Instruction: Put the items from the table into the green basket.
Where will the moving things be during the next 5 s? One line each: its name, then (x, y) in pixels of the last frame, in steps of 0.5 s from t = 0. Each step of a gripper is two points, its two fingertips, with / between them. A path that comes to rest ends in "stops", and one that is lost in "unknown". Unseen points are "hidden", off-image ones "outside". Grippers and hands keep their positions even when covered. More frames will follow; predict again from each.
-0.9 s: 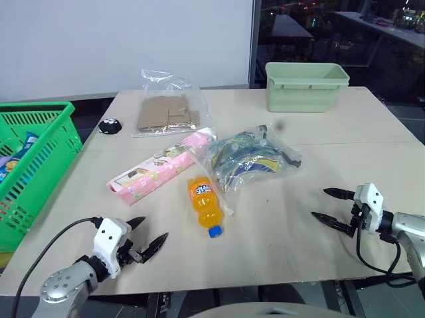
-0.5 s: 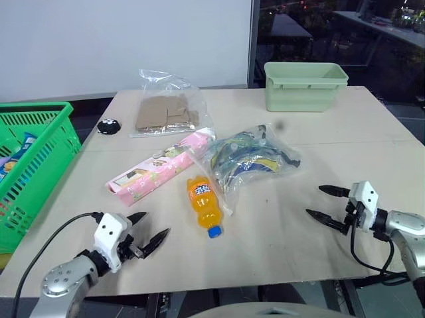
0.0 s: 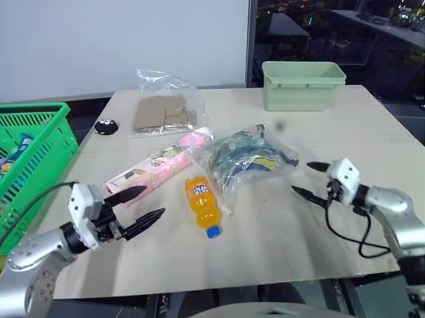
clear plastic bag with blue and yellow items: (242, 160) (243, 160) (283, 153) (324, 147) (349, 152) (348, 161) (356, 162) (363, 163) (364, 164) (365, 164) (369, 167)
long pink box: (160, 166) (161, 165) (159, 167) (156, 169) (150, 173) (145, 175) (153, 169) (160, 166) (162, 165) (156, 151) (64, 93)
orange soda bottle with blue cap: (204, 205) (204, 205) (202, 206) (201, 207) (196, 210) (190, 212) (198, 208) (203, 205) stops
left gripper: (147, 187)/(166, 208) (166, 163)/(181, 195) (181, 153)/(196, 184) (197, 142)/(212, 173) (206, 135)/(221, 166) (194, 144)/(210, 171) (158, 152)/(178, 175) (130, 162)/(151, 180) (130, 171)/(146, 183) (128, 170)/(143, 177) (43, 126)/(55, 131)
right gripper: (306, 164)/(291, 185) (268, 142)/(260, 167) (312, 141)/(306, 158) (355, 139)/(351, 148) (398, 146)/(383, 158) (360, 149)/(340, 172) (311, 154)/(300, 179) (302, 157)/(292, 182) (300, 154)/(290, 180) (299, 151)/(288, 177) (281, 115)/(272, 145)

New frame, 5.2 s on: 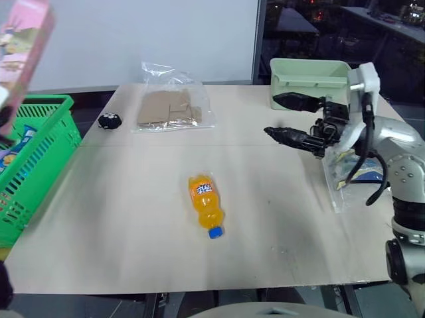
clear plastic bag with blue and yellow items: (371, 168) (381, 176) (380, 175) (375, 171) (365, 166) (363, 166) (363, 166) (365, 166) (371, 169) (375, 171) (377, 172)
long pink box: (19, 66) (10, 106) hidden hidden hidden hidden hidden hidden hidden hidden hidden
orange soda bottle with blue cap: (207, 205) (217, 201) (216, 201) (211, 201) (203, 204) (194, 203) (189, 193) (137, 139) (20, 102) (1, 111) hidden
left gripper: (1, 105)/(11, 109) outside outside (179, 161)/(197, 177) (189, 186)/(212, 194) (186, 202)/(211, 209) (181, 191)/(202, 197) (129, 142)/(150, 148) (24, 106)/(48, 111) outside (1, 111)/(27, 115)
right gripper: (272, 98)/(264, 129) (262, 100)/(254, 131) (271, 107)/(263, 136) (291, 121)/(280, 147) (302, 153)/(291, 178) (301, 177)/(295, 205) (298, 175)/(294, 204) (289, 152)/(283, 182) (280, 126)/(274, 158) stops

